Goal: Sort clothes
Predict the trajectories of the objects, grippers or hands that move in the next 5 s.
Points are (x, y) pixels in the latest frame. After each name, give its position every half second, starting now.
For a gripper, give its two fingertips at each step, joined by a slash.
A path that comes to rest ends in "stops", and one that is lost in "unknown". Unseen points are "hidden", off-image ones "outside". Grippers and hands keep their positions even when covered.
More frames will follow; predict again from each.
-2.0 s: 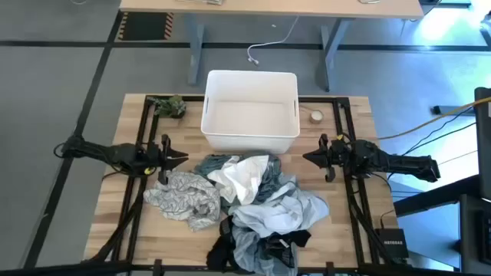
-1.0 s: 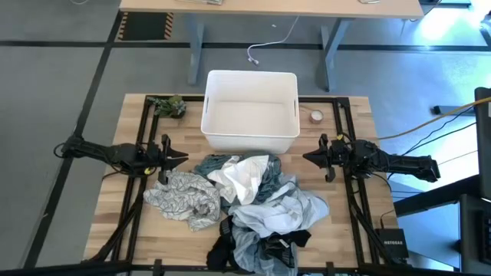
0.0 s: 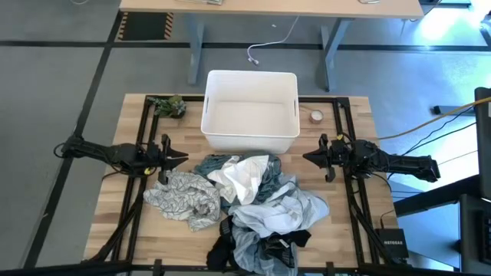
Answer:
white cloth: (243, 177) (243, 177) (243, 177) (243, 177) (243, 177) (243, 177) (241, 178) (236, 179) (233, 169) (246, 123) (255, 98)
robot's left gripper: (188, 156)/(188, 158) (174, 137)/(175, 140) (143, 117)/(144, 120) (148, 119)/(149, 122) (162, 122)/(163, 125) (161, 122)/(163, 125) stops
robot's right gripper: (303, 157)/(303, 156) (303, 149)/(303, 149) (306, 147)/(306, 147) (305, 141)/(305, 140) (260, 161)/(259, 155) (248, 180)/(246, 168) (240, 187)/(237, 175) (234, 182)/(234, 181) (237, 170)/(237, 170) (254, 112)/(254, 112) (260, 99)/(262, 95)

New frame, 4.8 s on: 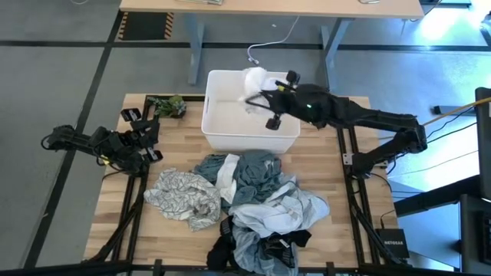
white cloth: (257, 90) (252, 109) (249, 123) stops
white sock: (227, 178) (227, 178) (227, 178) (227, 178) (227, 178) (227, 178) (227, 178) (227, 178) (225, 177) (241, 138) (256, 98)
robot's right gripper: (260, 92)/(260, 92) (254, 122)/(258, 110) (233, 171)/(230, 158) (231, 162)/(229, 151) (228, 160)/(227, 157) (228, 155)/(228, 154) (221, 162)/(221, 154) (229, 161)/(228, 151) (223, 156)/(223, 156) (243, 105)/(243, 105) (263, 59)/(264, 58)

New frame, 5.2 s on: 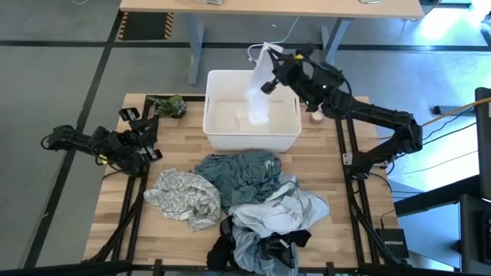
white sock: (262, 84) (258, 103) (259, 124) stops
grey patterned garment: (186, 198) (186, 198) (186, 198) (186, 198) (186, 198) (186, 198) (186, 198) (187, 199) (195, 194) (216, 160) (242, 110)
robot's left gripper: (157, 119)/(159, 122) (157, 119)/(159, 122) (159, 120)/(161, 123) (159, 119)/(161, 123) (163, 122)/(165, 125) (166, 124)/(167, 127) (166, 124)/(167, 127) (166, 124)/(167, 127) (171, 127)/(172, 130) (179, 133)/(179, 136) (179, 133)/(180, 136)
robot's right gripper: (267, 48)/(268, 48) (259, 89)/(263, 82) (252, 154)/(252, 142) (221, 185)/(220, 174) (203, 190)/(203, 176) (190, 195)/(193, 180) (200, 197)/(204, 184) (210, 199)/(212, 189) (201, 191)/(201, 188) (217, 127)/(218, 125) (259, 62)/(261, 60)

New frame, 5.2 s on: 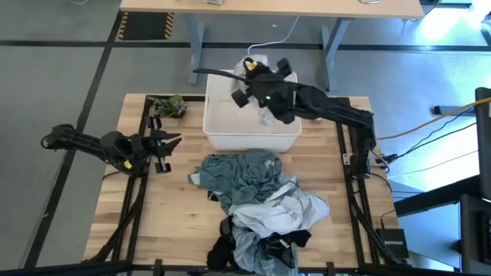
grey patterned garment: (254, 87) (237, 122) stops
black garment: (223, 248) (223, 248) (223, 248) (223, 248) (223, 248) (223, 248) (223, 248) (219, 207) (216, 160) (235, 114) (238, 90)
robot's right gripper: (247, 69)/(250, 68) (251, 95)/(260, 87) (245, 161)/(250, 149) (224, 220)/(224, 208) (225, 234)/(225, 223) (229, 233)/(229, 224) (228, 227)/(228, 226) (210, 204)/(210, 204) (223, 139)/(223, 139) (244, 77)/(245, 77) (251, 52)/(253, 51)

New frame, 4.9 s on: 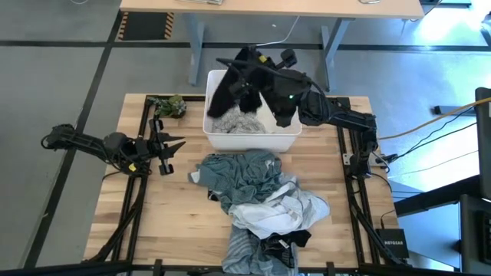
black garment: (236, 84) (244, 102) (246, 110) stops
teal shirt: (240, 177) (240, 177) (240, 177) (240, 177) (241, 177) (245, 177) (249, 173) (252, 168) (251, 173) stops
grey Puma underwear: (220, 189) (220, 189) (220, 189) (220, 189) (221, 189) (223, 190) hidden (224, 179) stops
robot's right gripper: (249, 51)/(250, 50) (244, 84)/(256, 75) (217, 192)/(220, 175) (219, 210)/(220, 196) (231, 198)/(231, 195) (250, 191)/(250, 191) (253, 165)/(253, 165) (261, 143)/(264, 140) (234, 179)/(240, 166) (202, 189)/(205, 177) (213, 184)/(215, 174)

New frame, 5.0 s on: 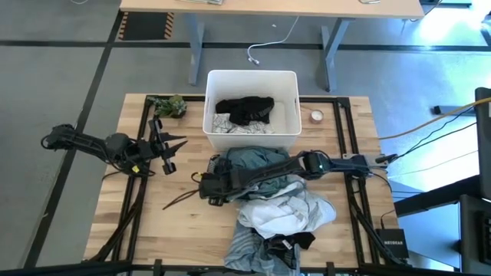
grey Puma underwear: (224, 179) (223, 178) (219, 172) (216, 166) (229, 118) (237, 95) (236, 108) (235, 119) stops
robot's right gripper: (213, 184)/(215, 174) (214, 175)/(214, 174) (212, 170)/(213, 169) (222, 143)/(222, 143) (226, 92)/(227, 92) (255, 41)/(257, 40) (249, 64)/(251, 63) (238, 85)/(247, 78) (236, 143)/(242, 133) (230, 180)/(235, 167) (233, 184)/(239, 170)

